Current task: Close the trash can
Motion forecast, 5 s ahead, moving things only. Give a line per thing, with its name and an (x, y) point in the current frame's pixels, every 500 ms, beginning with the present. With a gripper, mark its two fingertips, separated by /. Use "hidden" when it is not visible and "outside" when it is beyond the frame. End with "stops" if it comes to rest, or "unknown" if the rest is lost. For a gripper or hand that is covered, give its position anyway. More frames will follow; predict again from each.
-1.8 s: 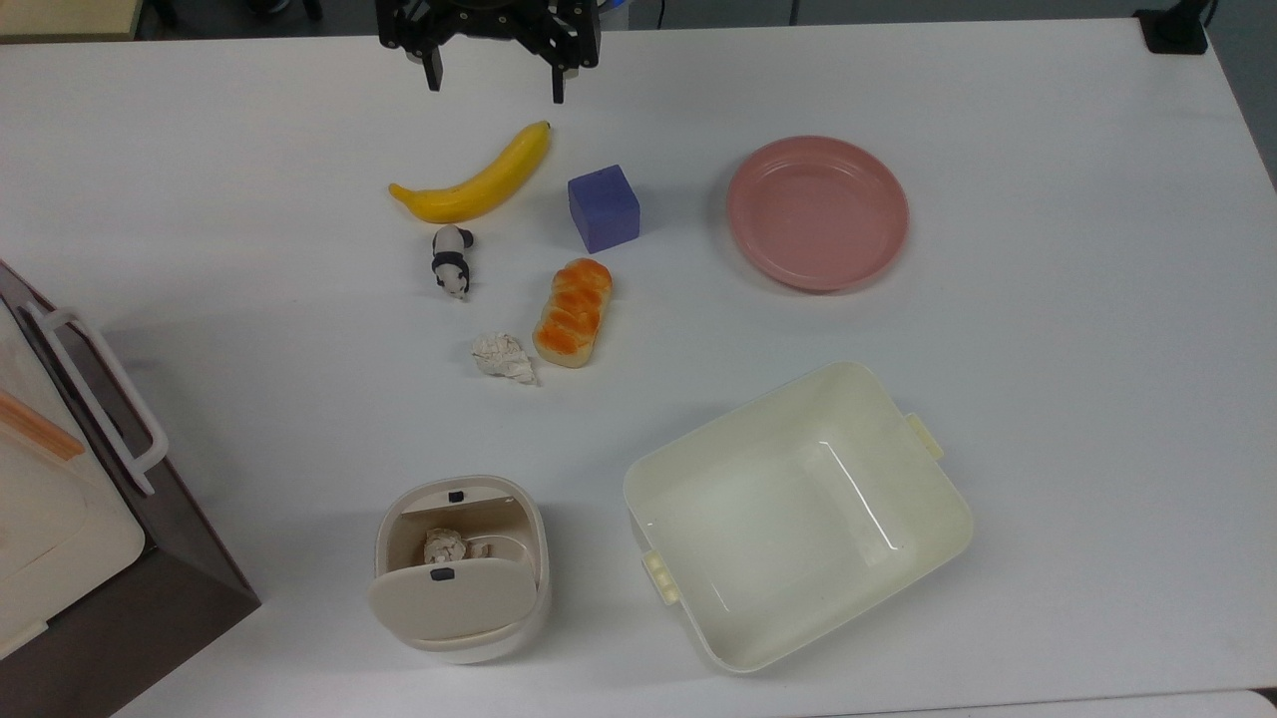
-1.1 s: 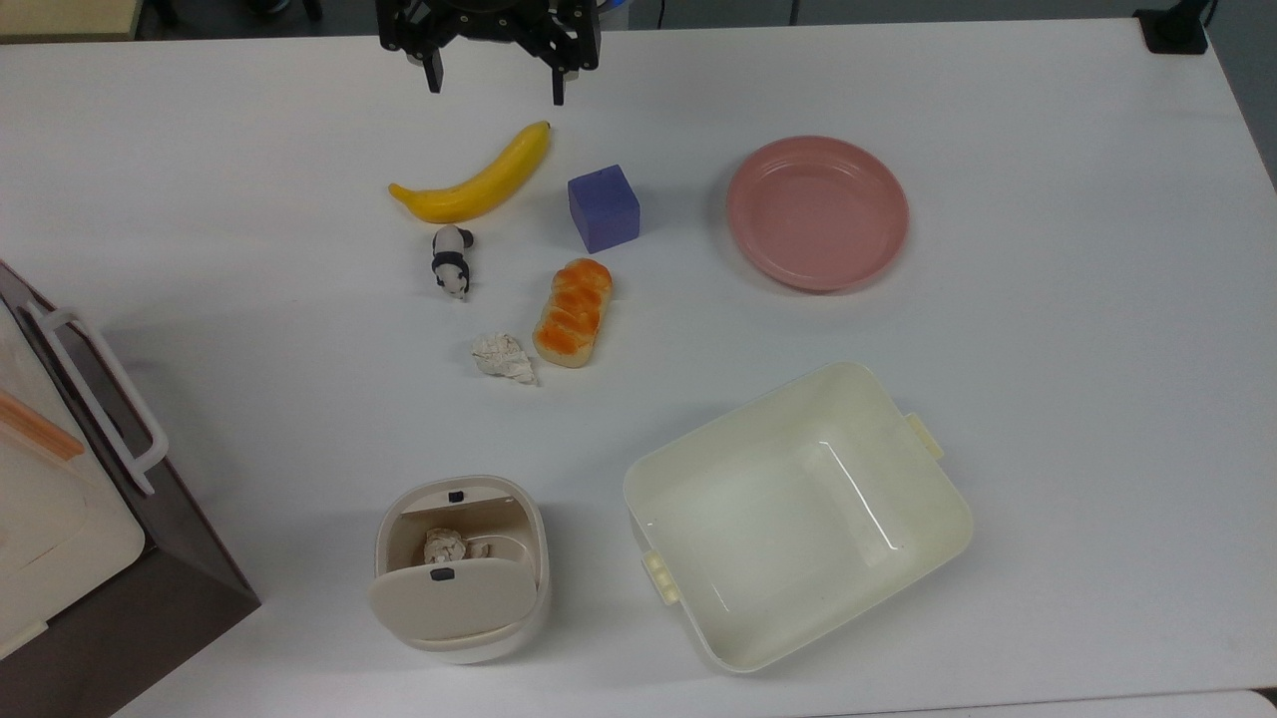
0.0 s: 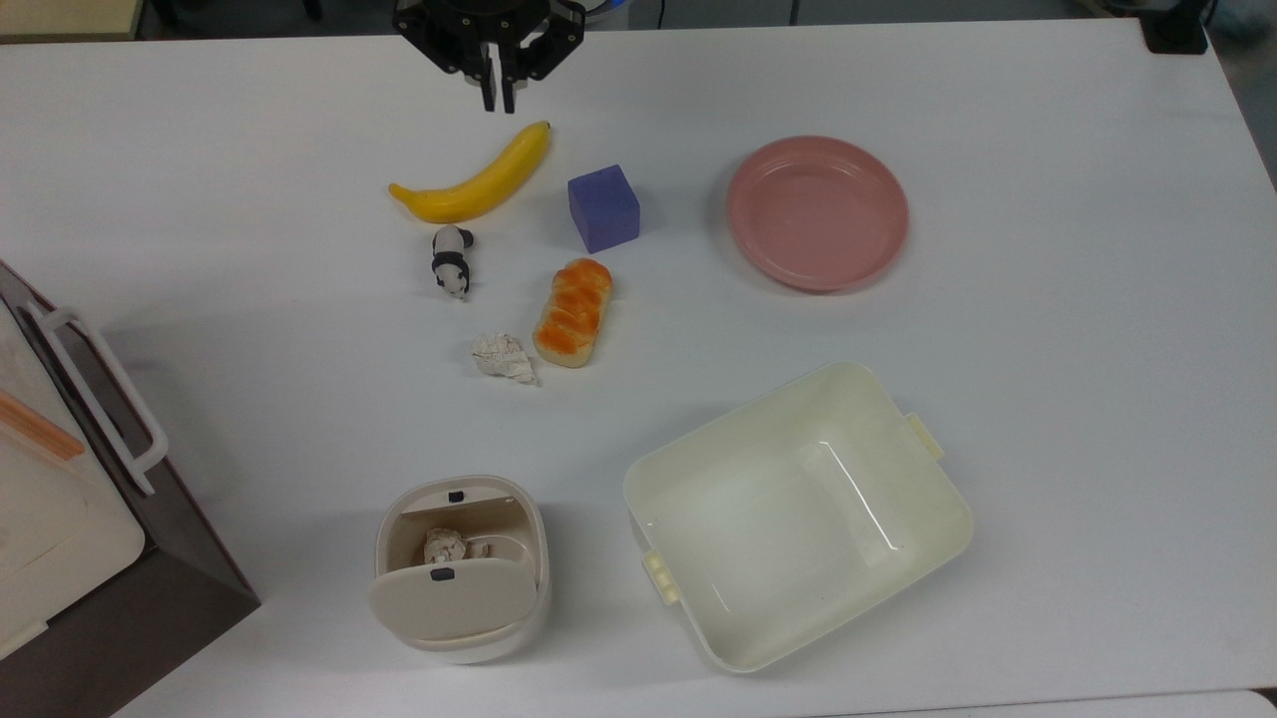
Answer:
gripper: (494, 105)/(509, 106) (502, 110)/(503, 110) (495, 181)/(496, 181) (482, 297)/(483, 297) (467, 379)/(468, 379) (462, 459)/(463, 459) (466, 529)/(467, 529) (460, 552)/(462, 552) (426, 566)/(427, 566) stops

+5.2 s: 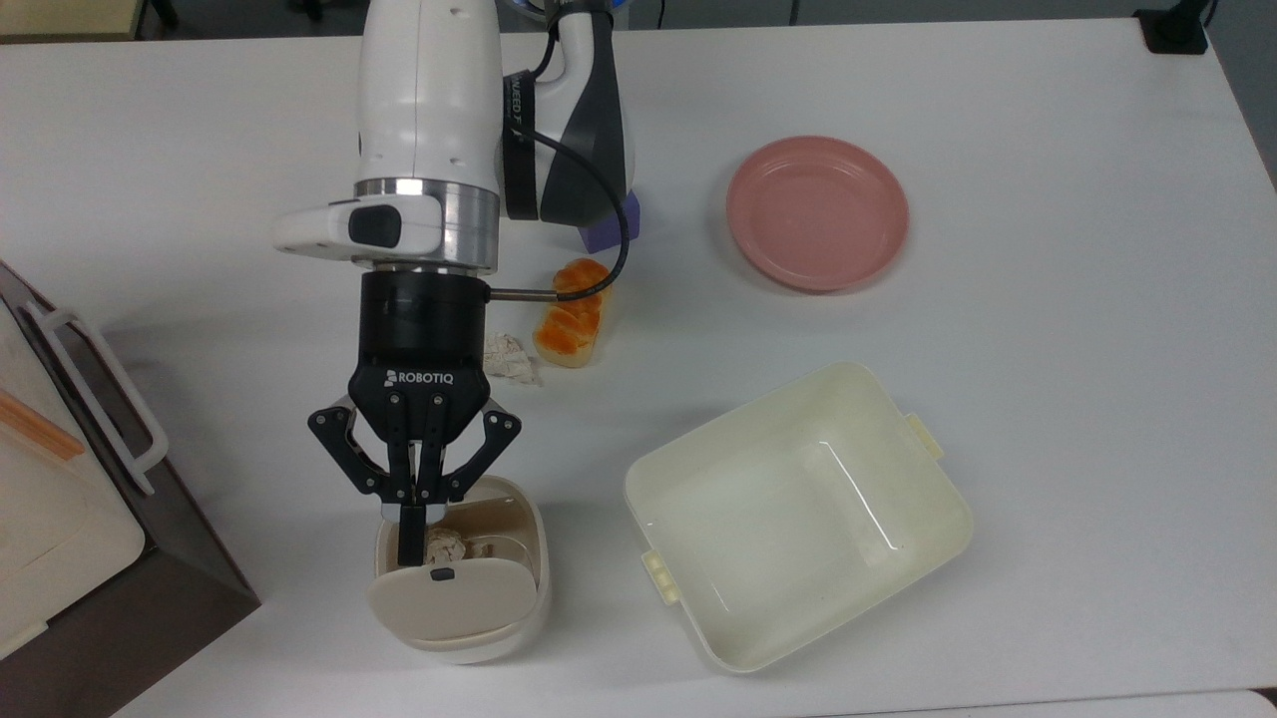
beige trash can lid: (453, 598) (453, 598) (453, 598) (453, 598) (453, 590) (454, 572) (459, 560) stops
gripper: (412, 565)/(413, 565) (396, 580)/(397, 580) (437, 627)/(439, 627) (437, 613)/(439, 613) (435, 595)/(436, 595) (433, 546)/(434, 546) (447, 532)/(448, 532) (451, 530)/(452, 530) (449, 456)/(450, 456) (474, 213)/(475, 213) (489, 101)/(493, 101)

